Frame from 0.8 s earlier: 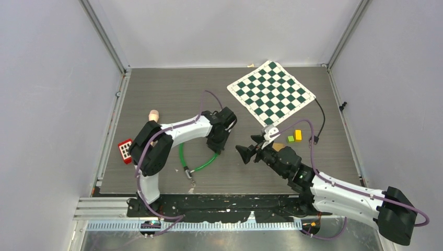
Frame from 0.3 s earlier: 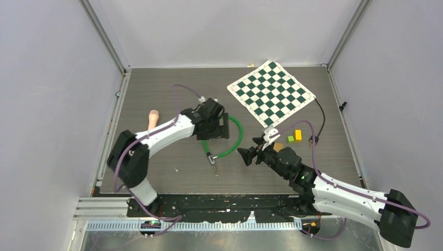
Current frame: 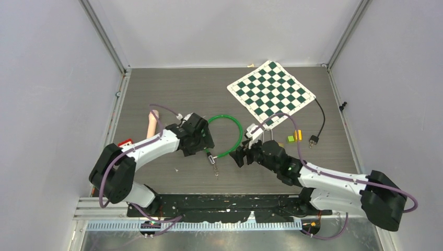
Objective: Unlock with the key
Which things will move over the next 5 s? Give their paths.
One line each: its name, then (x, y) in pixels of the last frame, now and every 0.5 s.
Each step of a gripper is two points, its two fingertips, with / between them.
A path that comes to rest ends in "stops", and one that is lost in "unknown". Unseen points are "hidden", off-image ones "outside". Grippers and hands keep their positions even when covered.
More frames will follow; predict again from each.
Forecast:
green cable lock: (223, 138) (223, 138) (223, 139) (222, 139) (219, 137) (218, 137) (219, 139) (219, 139) (212, 137) (212, 133) (221, 129)
small silver keys: (215, 169) (215, 169) (221, 171) (221, 171) (224, 168) (226, 167) (227, 168) (227, 168) (227, 165) (229, 159) (235, 154)
robot's left gripper: (195, 152)/(211, 146) (206, 153)/(214, 149) (210, 155)/(213, 153) (211, 156)/(213, 154) (211, 156)/(213, 154) (214, 154)/(216, 152) (215, 155)/(216, 153) (214, 156)/(216, 153) (213, 156)/(215, 154) (207, 155)/(210, 151) (205, 163)/(216, 151)
robot's right gripper: (230, 153)/(242, 143) (226, 157)/(237, 148) (220, 172)/(228, 161) (221, 167)/(226, 160) (222, 164)/(223, 163) (224, 159)/(230, 154) (229, 142)/(242, 142) (229, 148)/(240, 151) (231, 144)/(233, 145) (227, 140)/(228, 140) (235, 134)/(237, 135)

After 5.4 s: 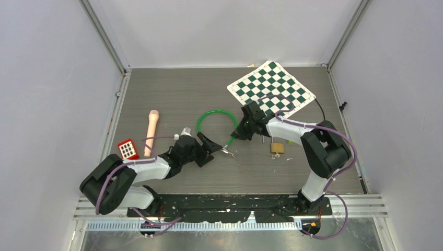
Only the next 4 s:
green cable lock: (218, 130) (214, 131) (212, 130) (214, 127) (213, 135) (212, 140) stops
small silver keys: (233, 157) (229, 158) (227, 159) (222, 158) (210, 167) (208, 172) stops
robot's left gripper: (213, 156)/(221, 146) (222, 148)/(223, 146) (219, 147)/(220, 145) (217, 146)/(218, 145) (203, 156)/(205, 154) (185, 164)/(199, 155) (148, 144)/(166, 135) (116, 150)/(137, 140) (120, 150)/(143, 142)
robot's right gripper: (233, 136)/(234, 137) (229, 138)/(231, 139) (229, 134)/(230, 135) (236, 128)/(237, 128) (239, 129)/(242, 129) (250, 121)/(264, 122) (303, 112)/(327, 118) (322, 127)/(346, 136) (325, 128)/(348, 138)

